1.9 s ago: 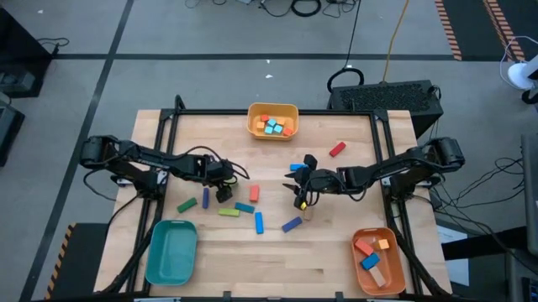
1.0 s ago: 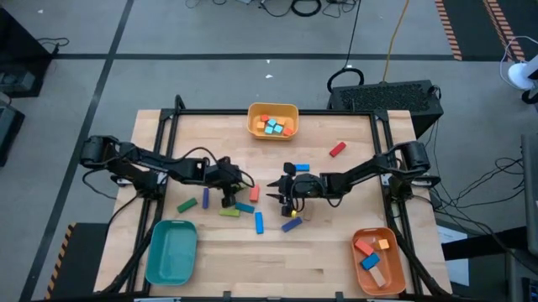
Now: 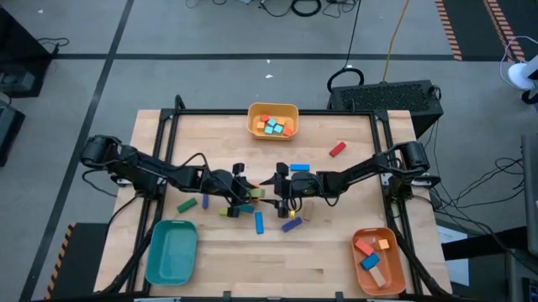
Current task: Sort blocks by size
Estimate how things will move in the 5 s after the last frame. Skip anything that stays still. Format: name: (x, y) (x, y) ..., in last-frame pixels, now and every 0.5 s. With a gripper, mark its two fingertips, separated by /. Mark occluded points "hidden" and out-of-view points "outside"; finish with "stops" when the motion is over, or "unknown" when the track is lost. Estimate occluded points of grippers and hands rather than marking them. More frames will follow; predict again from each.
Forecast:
thick light green block: (256, 193) (263, 192) (269, 190) (304, 207) (339, 223) hidden hidden hidden (387, 266) stops
robot's left gripper: (258, 190)/(257, 197) (260, 189)/(259, 197) (257, 173)/(259, 188) (255, 171)/(259, 187) (255, 171)/(260, 187) (253, 172)/(259, 187) (251, 169)/(258, 183) (249, 172)/(257, 184) (248, 173)/(257, 183) (250, 185)/(261, 195) (245, 187)/(253, 194)
robot's right gripper: (259, 199)/(260, 185) (260, 195)/(260, 189) (271, 194)/(271, 188) (312, 195)/(312, 189) (345, 215)/(345, 209) (374, 246)/(375, 240) (386, 270)/(387, 263) (391, 264)/(395, 253) (372, 255)/(373, 246) (367, 242)/(368, 233) (356, 231)/(357, 222)

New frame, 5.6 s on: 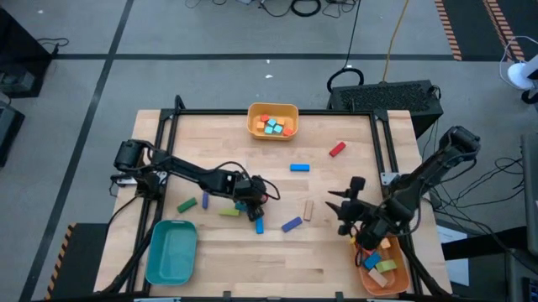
thick coral block: (261, 198) (267, 203) (273, 207) (274, 212) (275, 214) (284, 213) (293, 210) (309, 216) (338, 240) (368, 259) (364, 253)
robot's left gripper: (260, 197)/(263, 203) (273, 204)/(274, 210) (278, 209)/(278, 215) (278, 211)/(278, 217) (277, 214)/(277, 220) (278, 206)/(278, 219) (276, 200)/(278, 214) (256, 183)/(262, 199) (231, 172)/(241, 186) stops
robot's right gripper: (326, 201)/(329, 192) (307, 210)/(306, 201) (288, 215)/(286, 208) (277, 219)/(273, 208) (276, 215)/(274, 208) (278, 216)/(276, 211) (289, 212)/(288, 206) (314, 219)/(312, 212) (343, 245)/(341, 239) (378, 263)/(378, 257) (378, 255)/(380, 248)

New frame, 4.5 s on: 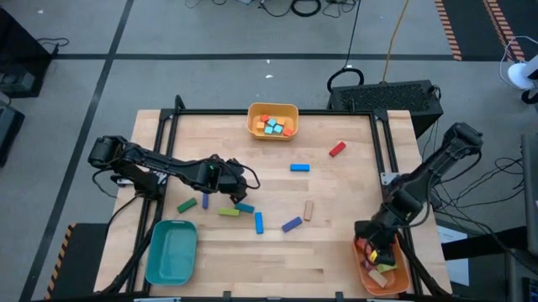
robot's left gripper: (231, 168)/(241, 182) (231, 168)/(241, 182) (231, 166)/(241, 179) (230, 166)/(240, 179) (208, 162)/(219, 175) (192, 161)/(195, 177) (192, 165)/(187, 178) (195, 168)/(189, 181) (196, 170)/(191, 183) (199, 168)/(198, 174) (226, 168)/(228, 175)
robot's right gripper: (378, 263)/(378, 257) (378, 255)/(380, 248) (368, 257)/(369, 247) (372, 260)/(374, 250) (353, 236)/(353, 228) (334, 220)/(335, 211) (330, 225)/(330, 217) (329, 226)/(330, 217) (329, 226)/(329, 218) (328, 223)/(329, 215) (319, 209)/(322, 201)

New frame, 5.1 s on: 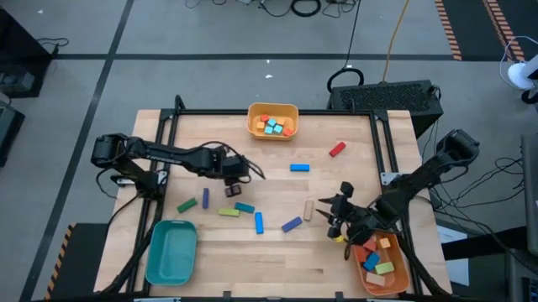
thick red block: hidden hidden (280, 190) (282, 192) (285, 194) (292, 197) (318, 207) (344, 225) (365, 245) (374, 256) (376, 262)
robot's left gripper: (236, 167)/(238, 174) (278, 172)/(279, 180) (283, 182)/(284, 191) (288, 186)/(288, 194) (288, 189)/(288, 198) (287, 183)/(288, 199) (282, 175)/(285, 190) (276, 174)/(279, 189) (275, 172)/(278, 187) (275, 171)/(278, 186) (274, 168)/(278, 183)
robot's right gripper: (316, 209)/(318, 201) (292, 207)/(296, 193) (283, 200)/(285, 185) (281, 198)/(281, 186) (281, 198)/(282, 191) (287, 201)/(288, 195) (315, 214)/(315, 209) (344, 233)/(343, 228) (369, 257)/(370, 252) (375, 260)/(378, 254) (378, 265)/(383, 260)

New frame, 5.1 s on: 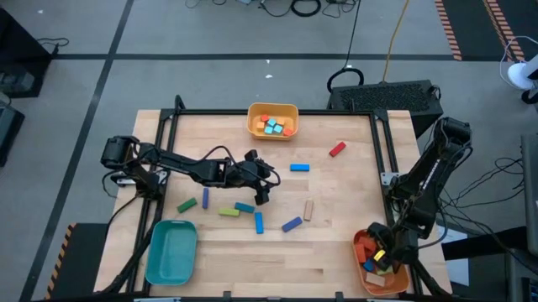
thin red block: (337, 149) (337, 149) (337, 149) (337, 149) (337, 149) (337, 149) hidden hidden hidden (340, 150) (319, 153)
robot's right gripper: (378, 267)/(383, 262) (383, 262)/(388, 257) (372, 259)/(375, 253) (348, 242)/(349, 236) (323, 216)/(322, 209) (326, 174)/(327, 166) (332, 163)/(330, 155) (339, 157)/(335, 150) (337, 153)/(334, 146) (334, 155)/(332, 149) (314, 162)/(314, 158)

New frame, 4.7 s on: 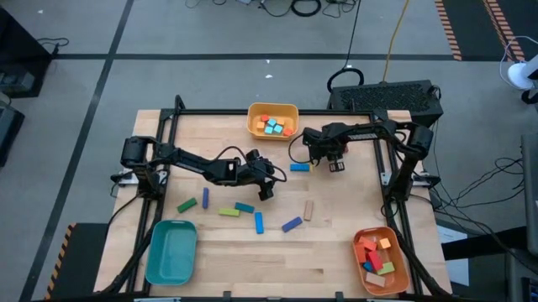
thin red block: (340, 150) (305, 155) (292, 167) (284, 175) (279, 178) hidden hidden hidden hidden (171, 239) (171, 239)
robot's left gripper: (273, 166)/(277, 179) (272, 166)/(276, 180) (284, 169)/(289, 183) (289, 172)/(293, 185) (289, 178)/(290, 184) (256, 181)/(258, 186) (203, 206)/(206, 211) (177, 229)/(178, 235) (170, 232)/(173, 245) (170, 230)/(172, 246) (179, 222)/(181, 237)
robot's right gripper: (333, 155)/(333, 151) (301, 160)/(302, 156) (284, 175)/(283, 171) (281, 181)/(280, 176) (281, 183)/(280, 176) (281, 173)/(281, 166) (281, 178)/(281, 172) (273, 181)/(273, 176) (259, 191)/(259, 186) stops

